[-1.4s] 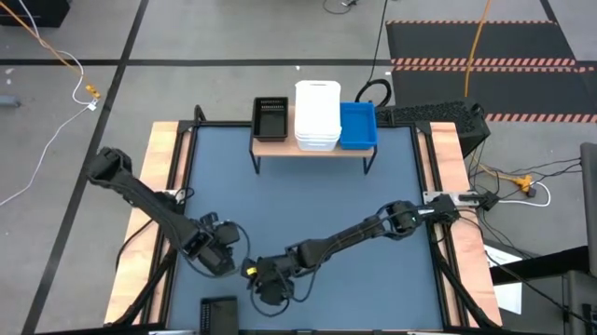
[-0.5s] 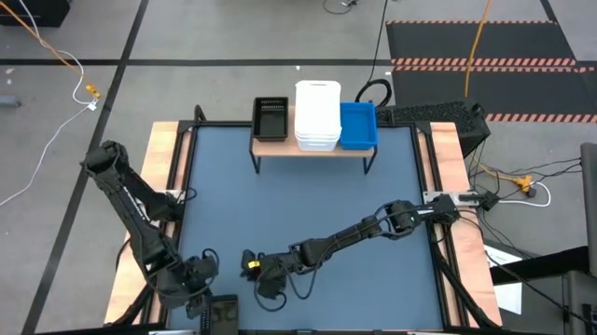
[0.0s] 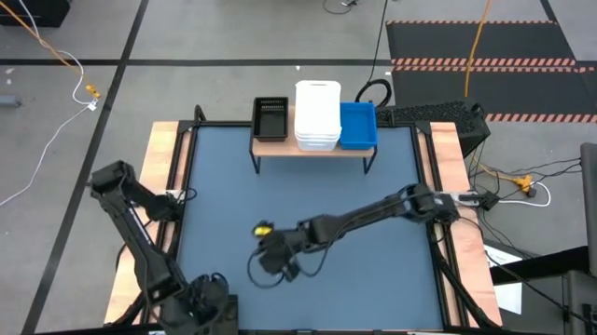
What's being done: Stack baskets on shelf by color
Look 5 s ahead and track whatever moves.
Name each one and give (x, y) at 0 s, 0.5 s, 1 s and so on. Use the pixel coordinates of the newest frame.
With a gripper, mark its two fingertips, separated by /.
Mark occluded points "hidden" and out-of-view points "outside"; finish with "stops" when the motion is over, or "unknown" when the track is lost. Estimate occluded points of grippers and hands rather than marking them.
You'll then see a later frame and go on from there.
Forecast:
black plastic basket: (219, 317) (219, 317) (219, 317) (219, 317) (219, 317) (219, 317) (219, 317) (219, 314) (215, 302) (231, 234) (252, 152)
robot's left gripper: (222, 319)/(223, 319) outside outside outside outside outside outside outside (216, 333)/outside (229, 265)/(229, 266) (253, 187)/(253, 188)
robot's right gripper: (257, 261)/(253, 255) (311, 227)/(311, 223) (351, 223)/(350, 220) (342, 228)/(342, 225) (338, 231)/(338, 229) (338, 236)/(337, 233) stops

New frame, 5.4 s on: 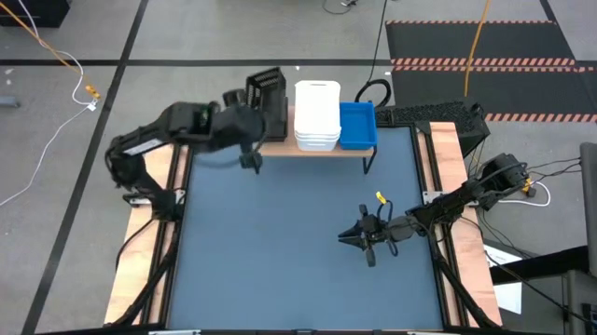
black plastic basket: (267, 91) (269, 99) (271, 105) (271, 109) (271, 116) stops
robot's left gripper: (262, 125)/(262, 125) (267, 116)/(267, 117) (268, 125)/(269, 128) (260, 125)/(262, 134) (267, 122)/(270, 132) (255, 153)/(258, 163) (242, 167)/(245, 175) (241, 178)/(242, 186) (242, 191)/(241, 200) (241, 191)/(240, 200) (241, 200)/(242, 207)
robot's right gripper: (337, 238)/(337, 236) (339, 239)/(339, 236) (339, 239)/(339, 236) (339, 239)/(339, 236) (354, 240)/(352, 237) (373, 193)/(372, 189) (376, 187)/(375, 184) (385, 188)/(385, 185) (375, 191)/(375, 188) (374, 186)/(374, 183) (374, 186)/(375, 183)

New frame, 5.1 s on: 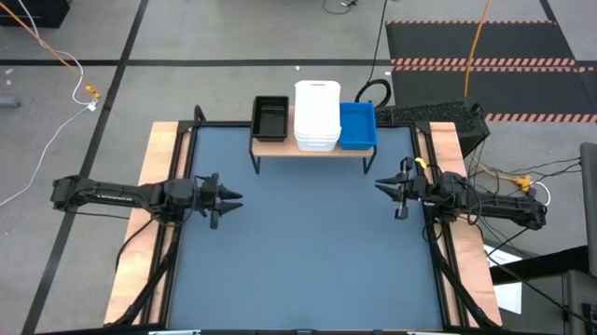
robot's left gripper: (242, 198)/(243, 205) (242, 194)/(241, 202) (235, 188)/(235, 197) stops

